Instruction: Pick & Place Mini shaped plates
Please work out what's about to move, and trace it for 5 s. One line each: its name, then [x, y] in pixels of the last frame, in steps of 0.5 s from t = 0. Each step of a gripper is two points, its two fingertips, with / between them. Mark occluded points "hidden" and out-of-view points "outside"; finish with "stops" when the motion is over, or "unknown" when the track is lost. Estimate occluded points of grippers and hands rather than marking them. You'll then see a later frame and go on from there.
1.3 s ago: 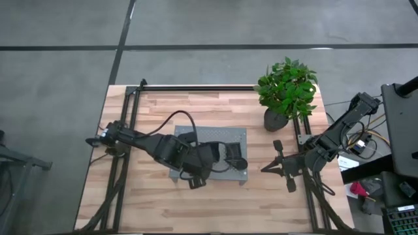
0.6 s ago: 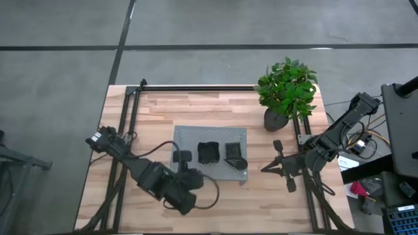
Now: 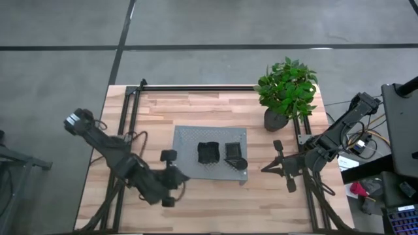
robot's left gripper: [191, 181]/[191, 181] [174, 172]/[174, 172] [165, 164]/[165, 164] [157, 159]/[157, 159] [152, 153]/[152, 153] [152, 153]/[152, 153] [155, 155]/[155, 155] [157, 156]/[157, 156] [157, 158]/[157, 158] [159, 155]/[159, 155] [159, 155]/[159, 155]
robot's right gripper: [261, 171]/[261, 171] [261, 171]/[261, 171] [261, 171]/[261, 171] [258, 159]/[258, 159] [270, 151]/[270, 151] [273, 151]/[273, 151] [269, 151]/[269, 151] [268, 152]/[268, 152] stops

